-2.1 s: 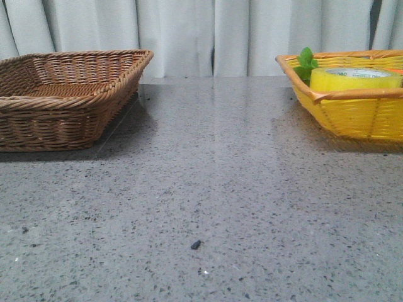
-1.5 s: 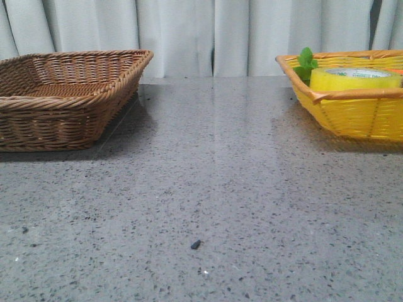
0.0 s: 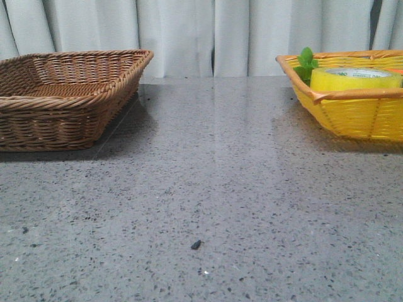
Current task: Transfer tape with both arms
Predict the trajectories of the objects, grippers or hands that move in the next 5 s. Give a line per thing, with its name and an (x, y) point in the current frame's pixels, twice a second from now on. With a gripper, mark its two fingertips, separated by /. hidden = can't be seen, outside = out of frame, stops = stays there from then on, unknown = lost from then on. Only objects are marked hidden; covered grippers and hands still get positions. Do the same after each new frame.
yellow tape roll: (356, 91) (356, 91) (356, 91) (356, 91) (356, 91) (356, 91) hidden hidden hidden (222, 104) (222, 104)

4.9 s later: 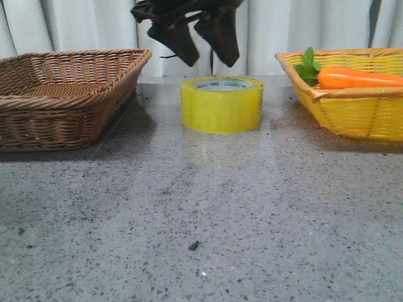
yellow tape roll: (222, 104) (222, 104) hidden hidden hidden (23, 89) stops
left gripper: (193, 64)/(232, 65) (175, 96)/(215, 96) outside outside outside outside outside outside outside outside outside

